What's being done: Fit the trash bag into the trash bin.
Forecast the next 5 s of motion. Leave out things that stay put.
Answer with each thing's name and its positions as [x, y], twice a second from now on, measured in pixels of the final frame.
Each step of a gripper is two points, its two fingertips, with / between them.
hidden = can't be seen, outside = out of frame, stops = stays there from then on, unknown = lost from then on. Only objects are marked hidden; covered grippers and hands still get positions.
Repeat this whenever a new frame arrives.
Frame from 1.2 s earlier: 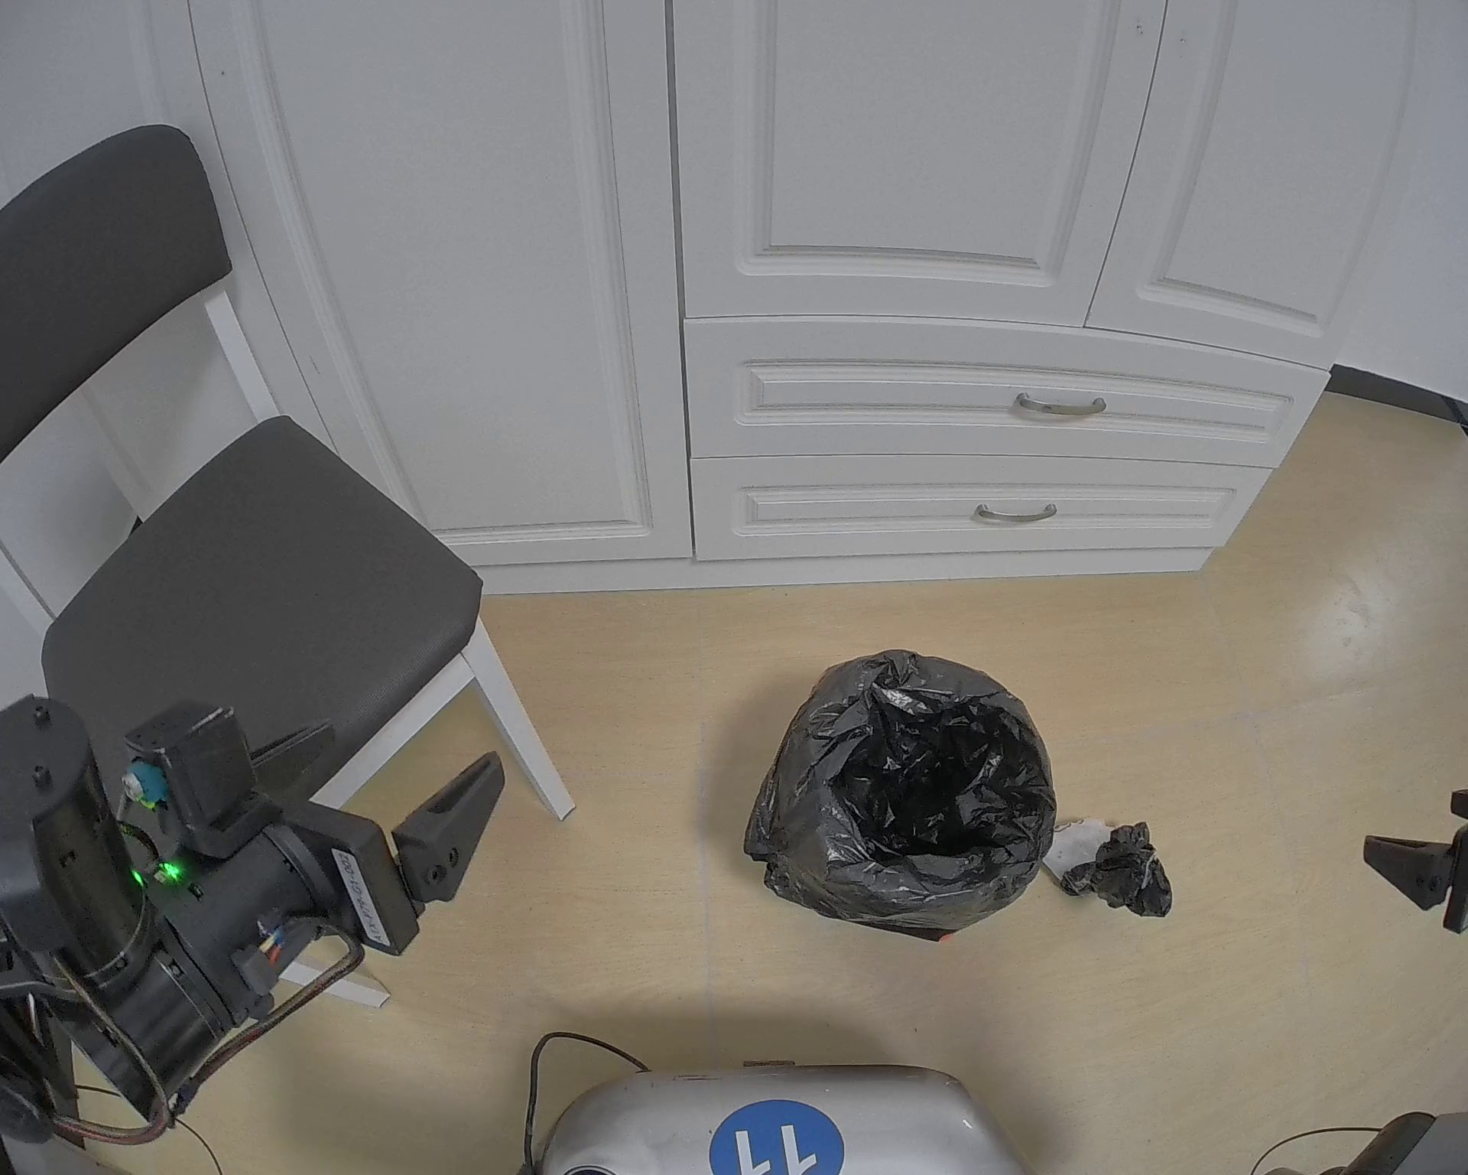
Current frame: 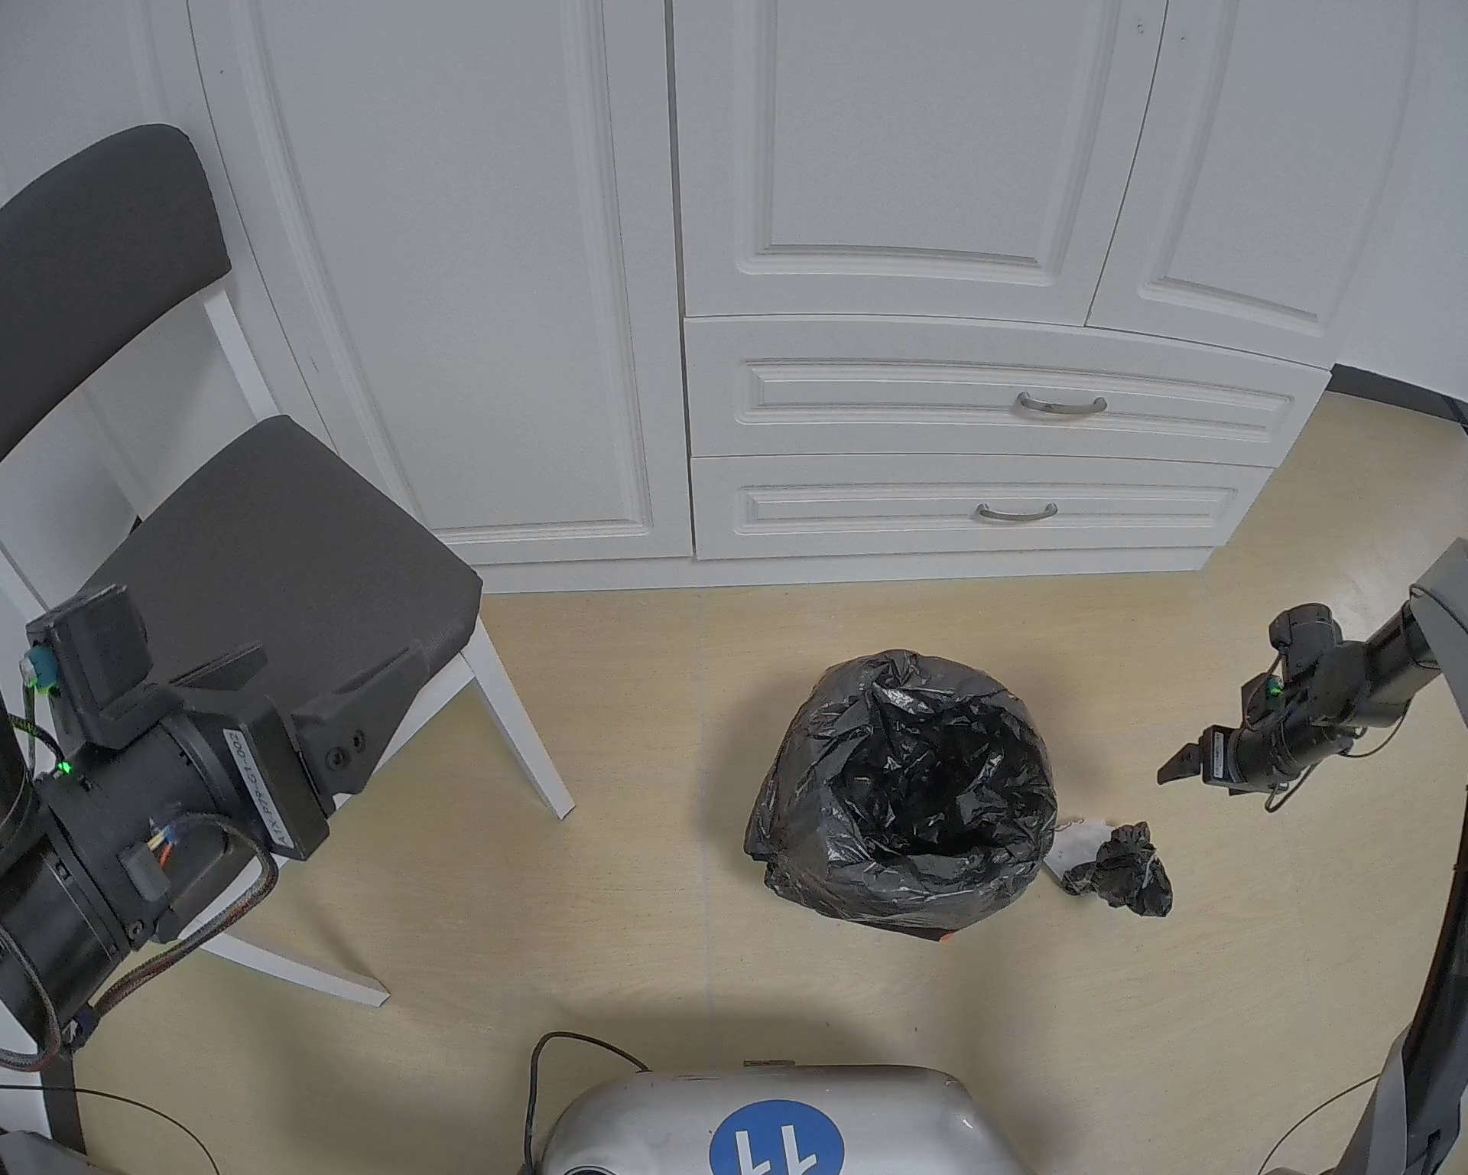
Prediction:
crumpled black bag with white paper: [1110, 865] [1110, 865] [1103, 874] [1126, 792] [1149, 710] [1090, 721] [1002, 792] [952, 810] [949, 810] [934, 810] [913, 826]
robot's left gripper: [265, 661]/[417, 664] [279, 668]/[434, 672] [312, 671]/[469, 673] [317, 678]/[474, 682] [300, 664]/[455, 663] [288, 656]/[442, 653] [286, 654]/[439, 651] [287, 657]/[441, 654] [291, 660]/[446, 658] stops
robot's right gripper: [1163, 779]/[1231, 790] [1112, 800]/[1180, 807] [1072, 861]/[1140, 864] [1112, 854]/[1116, 855] [1153, 707]/[1158, 708] [1090, 705]/[1095, 705] [1005, 782]/[1011, 781] [949, 801]/[955, 802] [948, 803]/[955, 804] [925, 801]/[953, 809] [901, 773]/[994, 798]

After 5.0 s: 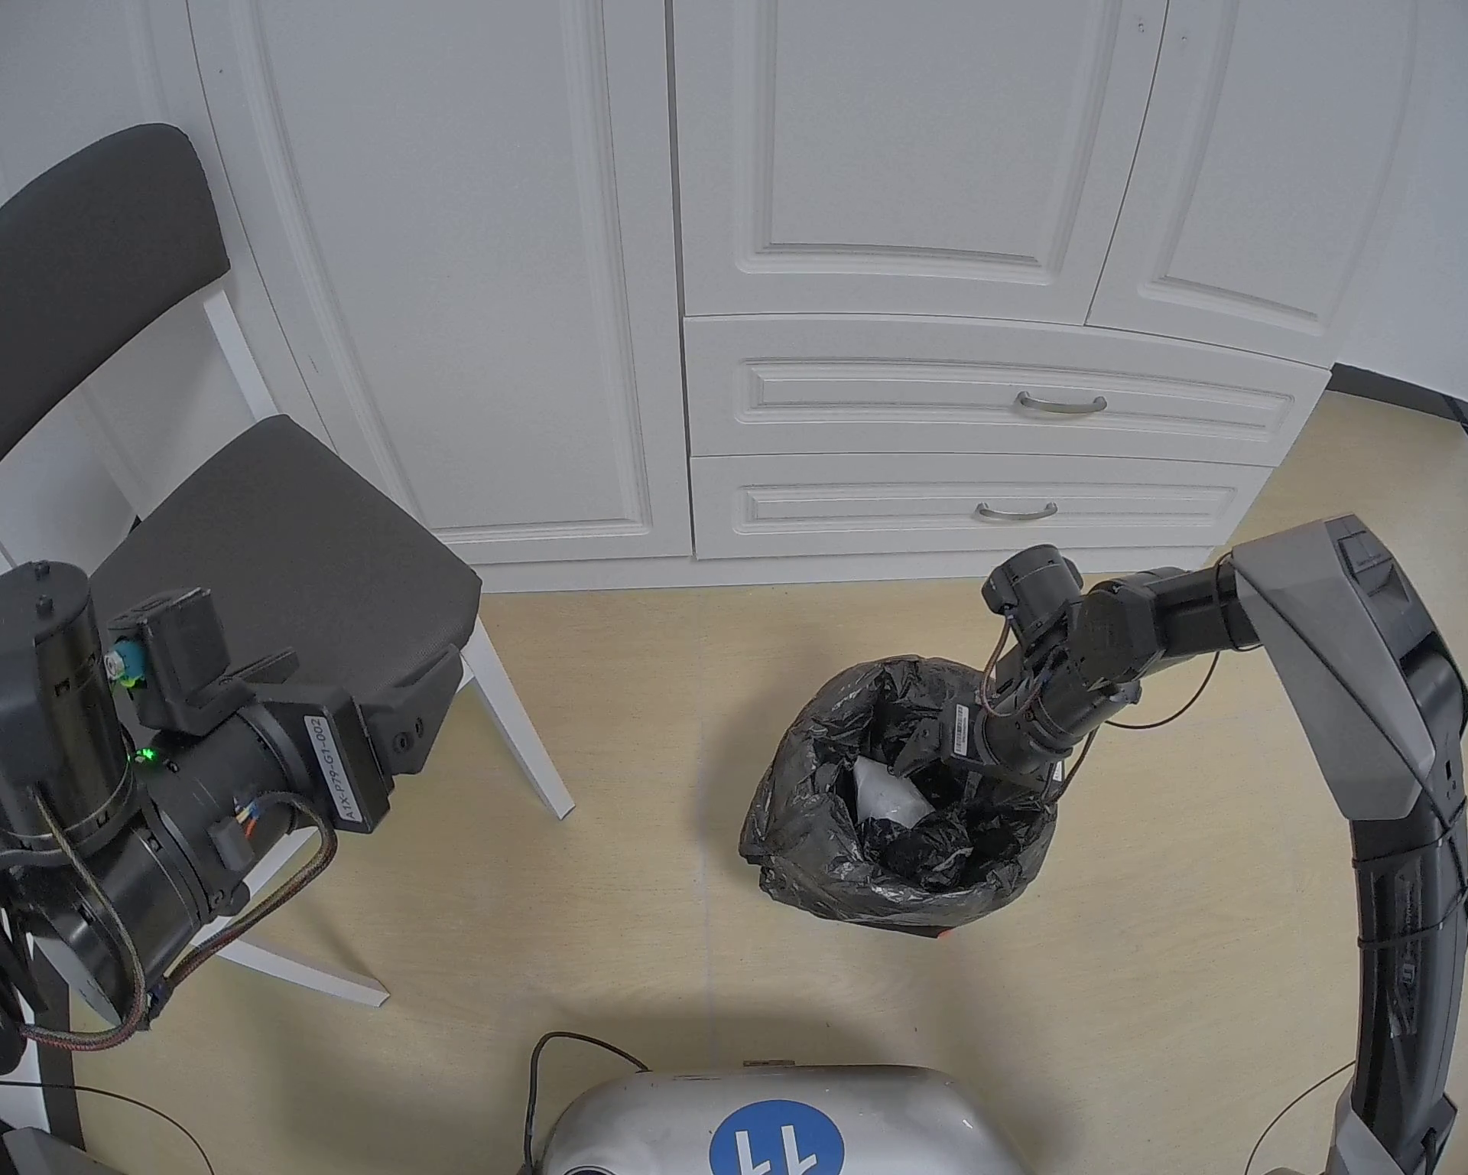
robot's left gripper: [297, 666]/[452, 667] [297, 668]/[451, 668] [292, 664]/[447, 668] [143, 543]/[286, 542] outside/[33, 418] outside outside outside outside/[10, 922] [33, 975]/[130, 1010] [63, 987]/[169, 1041]
robot's right gripper: [901, 773]/[994, 798] [956, 741]/[1053, 752] [1017, 721]/[1109, 710] [1195, 607]/[1282, 594] [1435, 484]/outside outside outside outside outside [1411, 957]/outside [1356, 1011]/[1439, 953]

